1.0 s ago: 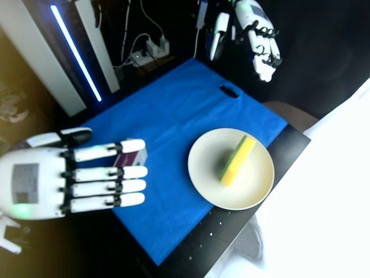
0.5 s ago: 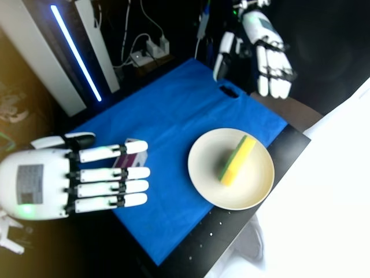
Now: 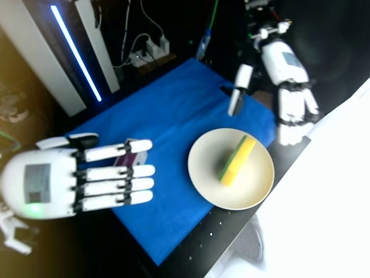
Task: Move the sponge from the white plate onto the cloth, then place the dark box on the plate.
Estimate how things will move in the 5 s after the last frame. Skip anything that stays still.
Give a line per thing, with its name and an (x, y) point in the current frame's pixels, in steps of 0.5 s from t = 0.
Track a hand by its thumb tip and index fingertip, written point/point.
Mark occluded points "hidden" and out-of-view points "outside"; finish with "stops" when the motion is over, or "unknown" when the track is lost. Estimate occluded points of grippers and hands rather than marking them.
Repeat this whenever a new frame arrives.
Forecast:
yellow and green sponge: (238, 160) (238, 160) (231, 160) (232, 122) (204, 84) (195, 84) stops
dark purple box: (127, 170) (127, 170) (127, 170) (127, 170) (127, 170) (127, 170) (127, 170) (140, 163) (172, 146) (205, 129) (231, 130)
left robot hand: (97, 138)/(151, 144) (98, 141)/(152, 148) (101, 142)/(154, 151) (103, 139)/(156, 145) (103, 134)/(157, 140) (102, 141)/(154, 149) (106, 154)/(157, 163) (126, 157)/(173, 164) (159, 142)/(200, 147) (192, 128)/(228, 131) (219, 128)/(251, 126)
right robot hand: (231, 115)/(284, 143) (225, 136)/(265, 170) (231, 145)/(245, 163) (235, 105)/(248, 125) (210, 68)/(217, 85) (197, 69)/(210, 92) (191, 71)/(217, 98) (191, 67)/(220, 91) (190, 64)/(222, 84) (189, 60)/(224, 76) (189, 58)/(226, 71)

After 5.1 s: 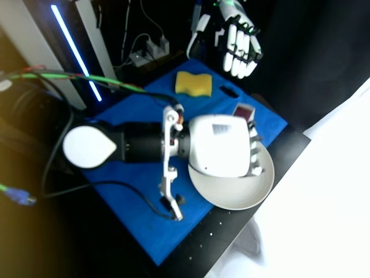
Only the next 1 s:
dark purple box: (234, 135) (228, 167) (228, 167)
left robot hand: (223, 133)/(255, 129) (210, 129)/(280, 134) (135, 89)/(209, 85)
right robot hand: (189, 58)/(227, 71) (187, 57)/(225, 71) (203, 46)/(262, 42)

